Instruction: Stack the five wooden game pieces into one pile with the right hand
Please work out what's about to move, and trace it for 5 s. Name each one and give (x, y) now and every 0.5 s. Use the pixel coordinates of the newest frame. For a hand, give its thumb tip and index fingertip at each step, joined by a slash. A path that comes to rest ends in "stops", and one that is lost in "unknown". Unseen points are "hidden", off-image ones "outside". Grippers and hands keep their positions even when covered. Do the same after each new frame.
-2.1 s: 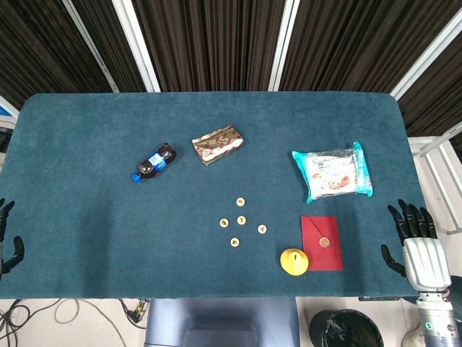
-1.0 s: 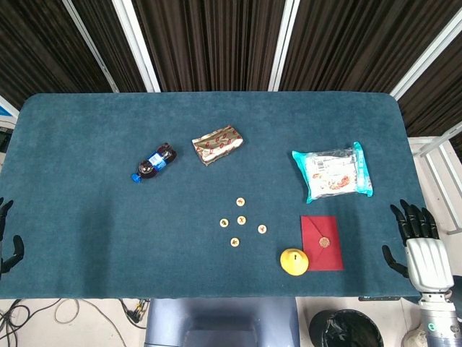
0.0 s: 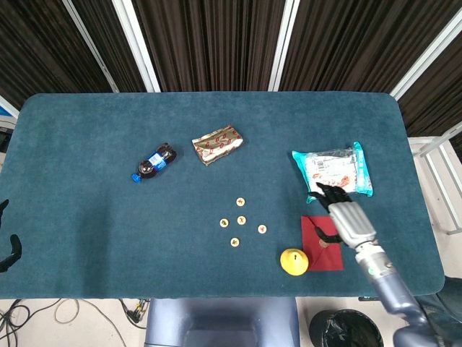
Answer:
round wooden game piece with red character: (262, 229) (262, 229) (262, 229) (262, 229) (262, 229) (262, 229) (262, 230) (261, 226) (257, 214) (248, 204) (243, 201)
right robot hand: (317, 229)/(310, 194) (274, 231)/(264, 207) (264, 234)/(258, 215) (267, 236)/(261, 219) (265, 236)/(260, 221) (264, 234)/(261, 223) (264, 235)/(260, 224) (263, 231)/(259, 220) (260, 219)/(256, 208) (251, 209)/(248, 198) (246, 206)/(242, 196)

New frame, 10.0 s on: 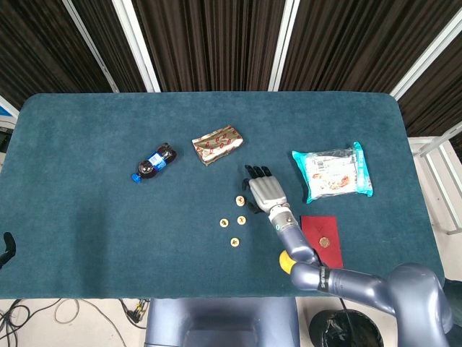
right robot hand: (248, 204)/(243, 189) (245, 212)/(238, 195) (245, 210)/(238, 195) (245, 211)/(238, 196) (245, 212)/(239, 197) (246, 212)/(238, 194) (248, 226)/(237, 204) (248, 234)/(236, 213) (248, 233)/(237, 214) (249, 229)/(240, 213) (250, 228)/(240, 214)

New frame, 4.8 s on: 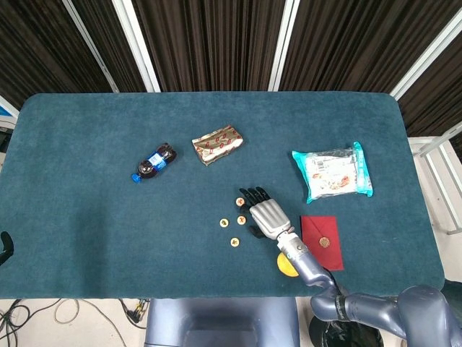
round wooden game piece with red character: (241, 220) (241, 220) (241, 221) (240, 223) (240, 223) (241, 224) (241, 225) (241, 221) (242, 209) (242, 201) (240, 201)
right robot hand: (250, 228)/(240, 213) (250, 228)/(240, 215) (250, 228)/(241, 216) (248, 230)/(240, 217) (245, 230)/(239, 218) (244, 230)/(239, 219) (244, 231)/(239, 220) (244, 227)/(239, 216) (245, 215)/(240, 203) (245, 206)/(241, 195) (243, 206)/(238, 195)

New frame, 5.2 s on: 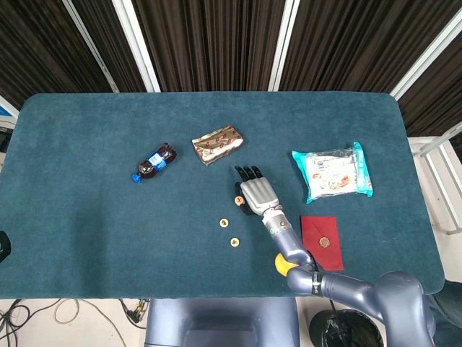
right robot hand: (242, 206)/(238, 194) (243, 205)/(238, 193) (243, 206)/(238, 194) (243, 207)/(239, 196) (243, 207)/(238, 195) (243, 207)/(238, 195) (243, 207)/(238, 194) (240, 212)/(231, 196) (234, 227)/(223, 209) (230, 229)/(221, 214) (228, 228)/(221, 216)

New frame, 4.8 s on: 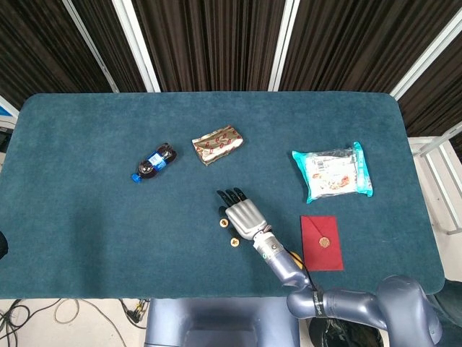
round wooden game piece with black character: (224, 223) (224, 223) (224, 223) (225, 224) (229, 216) (237, 205) (243, 197) (241, 200) stops
right robot hand: (229, 228)/(221, 215) (227, 228)/(221, 218) (227, 228)/(221, 218) (228, 229)/(222, 219) (232, 221)/(227, 210) (240, 211)/(235, 200) (245, 204)/(240, 192) stops

